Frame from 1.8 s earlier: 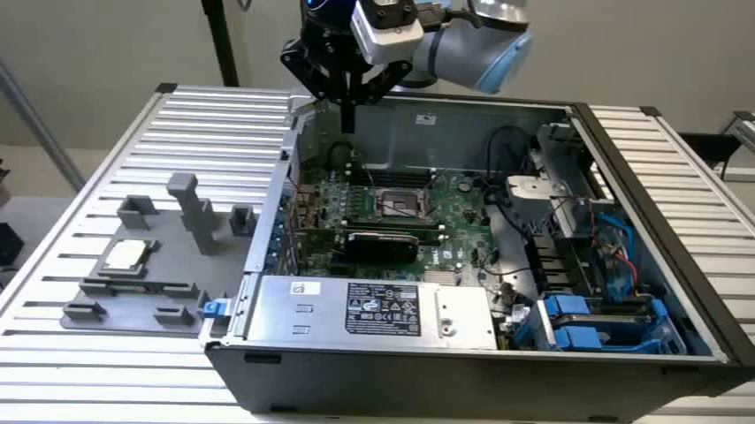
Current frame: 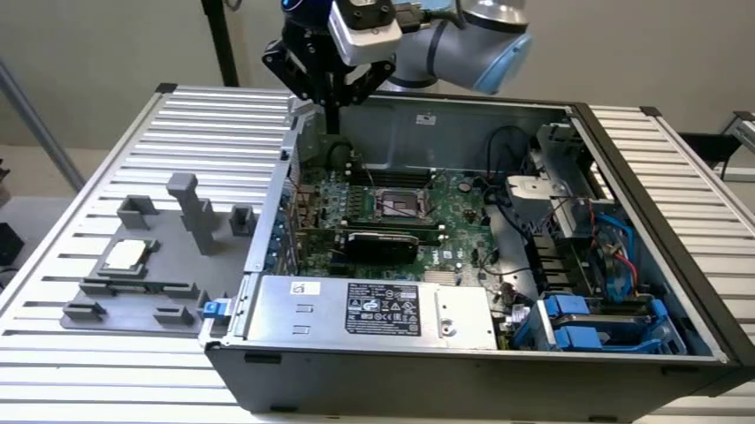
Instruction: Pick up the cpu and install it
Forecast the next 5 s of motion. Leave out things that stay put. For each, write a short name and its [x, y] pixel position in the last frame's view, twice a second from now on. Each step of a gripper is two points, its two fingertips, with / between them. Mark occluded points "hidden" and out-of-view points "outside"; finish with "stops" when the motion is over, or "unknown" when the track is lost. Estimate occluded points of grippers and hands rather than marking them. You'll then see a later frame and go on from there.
gripper: [336, 134]/[335, 134] [315, 136]/[315, 136] [294, 137]/[294, 137] [273, 138]/[273, 138] [252, 138]/[251, 138] [231, 138]/[231, 138] [210, 138]/[209, 138] [189, 138]/[189, 138] [168, 139]/[168, 139] [148, 141]/[148, 141] [129, 144]/[128, 144]

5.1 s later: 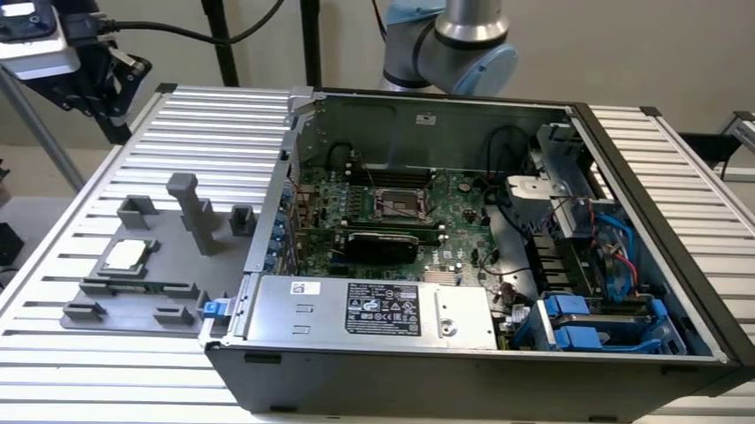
gripper: [125, 144]/[124, 144] [106, 148]/[105, 148] [88, 152]/[87, 152] [80, 153]/[80, 153] [80, 153]/[80, 153] [80, 153]/[80, 153] [87, 153]/[74, 152] [95, 153]/[64, 151] [102, 152]/[55, 149] [106, 153]/[47, 149] [105, 159]/[48, 155]

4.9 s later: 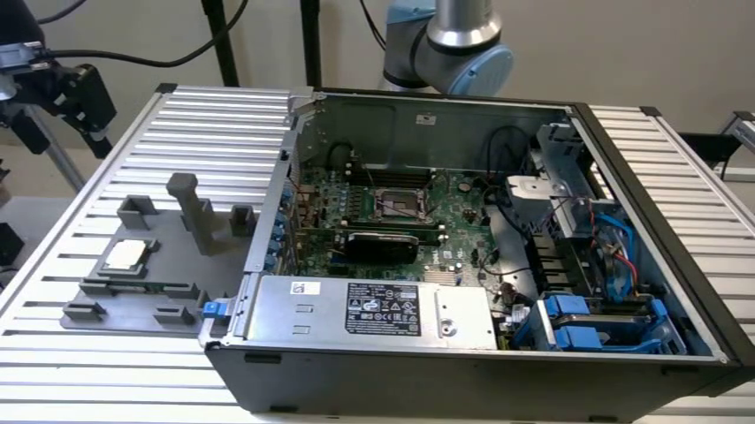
gripper: [106, 158]/[48, 154] [104, 164]/[48, 160] [104, 170]/[48, 166] [104, 176]/[49, 172] [106, 184]/[51, 181] [107, 194]/[53, 190] [111, 202]/[57, 199] [116, 210]/[62, 207] [119, 219]/[66, 215] [124, 226]/[71, 222] [128, 232]/[75, 229]

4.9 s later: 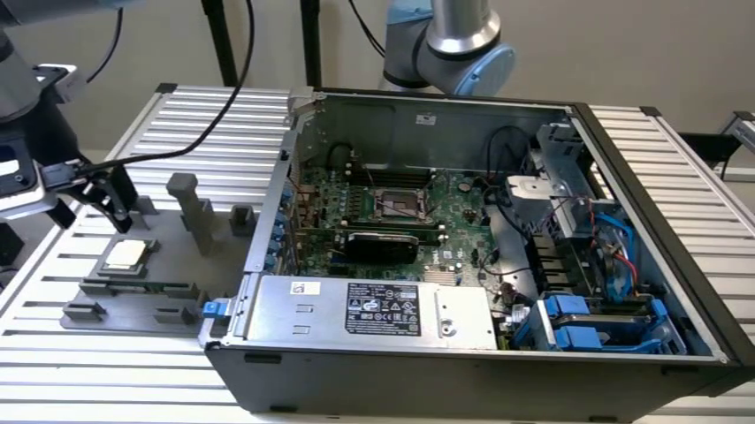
gripper: [127, 231]/[74, 228] [130, 236]/[78, 233] [133, 241]/[82, 237] [136, 245]/[85, 242] [139, 249]/[89, 246] [142, 252]/[93, 249] [145, 255]/[97, 251] [149, 256]/[101, 253] stops

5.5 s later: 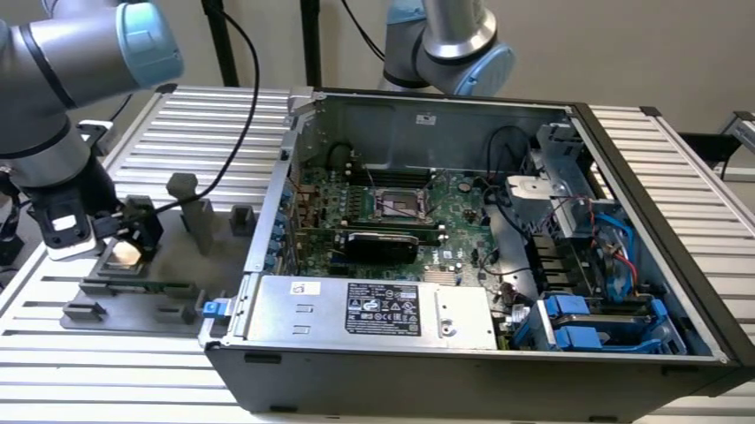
silver square CPU: [126, 254] [126, 254] [126, 254] [126, 254] [126, 254] [126, 254] [125, 254] [123, 252] [118, 245] [111, 237] [103, 228]
gripper: [151, 258]/[105, 254] [150, 258]/[104, 254] [148, 259]/[107, 255] [146, 259]/[110, 256] [146, 259]/[111, 257] [144, 260]/[113, 257] [144, 260]/[113, 257] [143, 257]/[111, 255] [139, 252]/[107, 249] [133, 242]/[100, 239] [126, 231]/[92, 228]

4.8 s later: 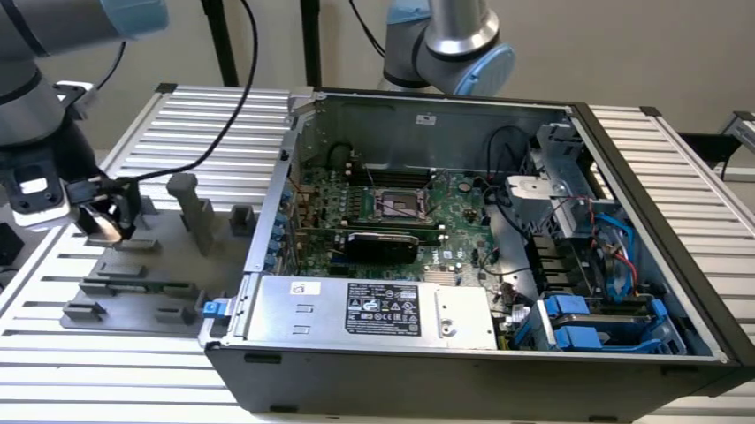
silver square CPU: [106, 232] [99, 222] [93, 210] [87, 197] [91, 184] [96, 172] [113, 159] [130, 151] [151, 147] [172, 146] [194, 145]
gripper: [129, 236]/[95, 233] [122, 225]/[87, 222] [116, 213]/[80, 210] [114, 201]/[76, 197] [117, 187]/[78, 184] [128, 173]/[88, 169] [143, 162]/[101, 158] [162, 157]/[120, 153] [182, 154]/[140, 150] [203, 153]/[161, 149] [225, 152]/[183, 148]

